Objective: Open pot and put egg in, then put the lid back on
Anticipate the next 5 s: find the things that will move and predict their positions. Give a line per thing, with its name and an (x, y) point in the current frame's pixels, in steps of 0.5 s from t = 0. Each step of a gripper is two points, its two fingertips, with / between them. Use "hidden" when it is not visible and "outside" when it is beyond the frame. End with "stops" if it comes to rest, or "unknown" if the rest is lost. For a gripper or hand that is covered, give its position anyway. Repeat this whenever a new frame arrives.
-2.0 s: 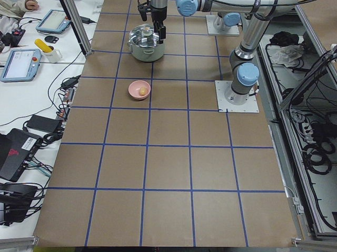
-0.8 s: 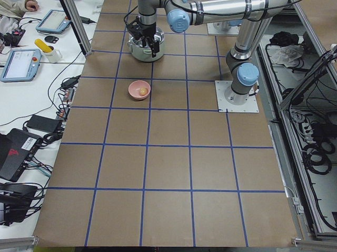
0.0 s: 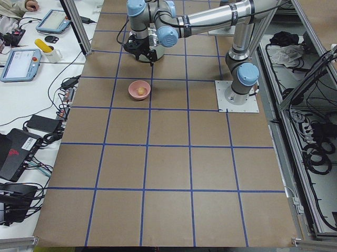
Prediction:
glass pot lid: (146, 35) (146, 28) (146, 21) (146, 17) hidden hidden hidden hidden hidden hidden hidden
robot's left gripper: (151, 66)/(138, 61) (144, 76)/(131, 72) (144, 81)/(131, 77) (143, 82)/(129, 78) (143, 85)/(130, 82) (145, 89)/(133, 86) (147, 90)/(135, 88) (147, 91)/(135, 89) (147, 92)/(135, 90) (148, 93)/(136, 91) (144, 93)/(137, 92)
robot's right gripper: (146, 37)/(149, 29) (146, 34)/(148, 30) (145, 26)/(146, 21) (150, 3)/outside outside outside stops

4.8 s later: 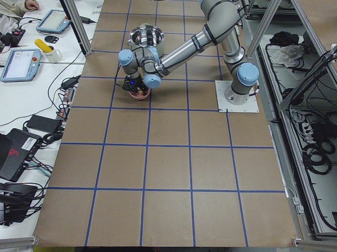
brown egg: (141, 92) (140, 92) (139, 92) (138, 91) (137, 86) hidden hidden hidden hidden hidden (146, 45)
robot's left gripper: (146, 93)/(137, 92) (143, 93)/(137, 92) (143, 93)/(137, 92) (142, 92)/(137, 91) (141, 89)/(135, 87) (143, 76)/(136, 74) (140, 52)/(133, 50) (141, 33)/(135, 30) (144, 37)/(138, 35) (148, 43)/(142, 41) (151, 40)/(139, 37)

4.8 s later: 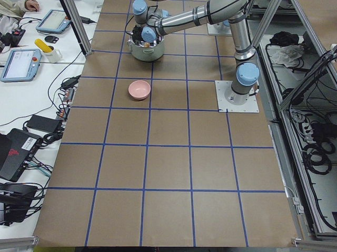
glass pot lid: hidden hidden hidden (148, 27) (147, 31) (146, 34) stops
robot's left gripper: (151, 43)/(141, 41) (151, 38)/(139, 33) (152, 46)/(140, 41) (159, 45)/(150, 36) (163, 40)/(158, 29) (165, 38)/(162, 27) stops
robot's right gripper: outside outside (151, 9)/(152, 5) (148, 27)/(148, 23) (147, 31)/(148, 27) (147, 32)/(148, 28) (147, 33)/(147, 29) (147, 33)/(147, 29) (146, 35)/(147, 30) (146, 32)/(148, 24) (155, 9)/(156, 1)

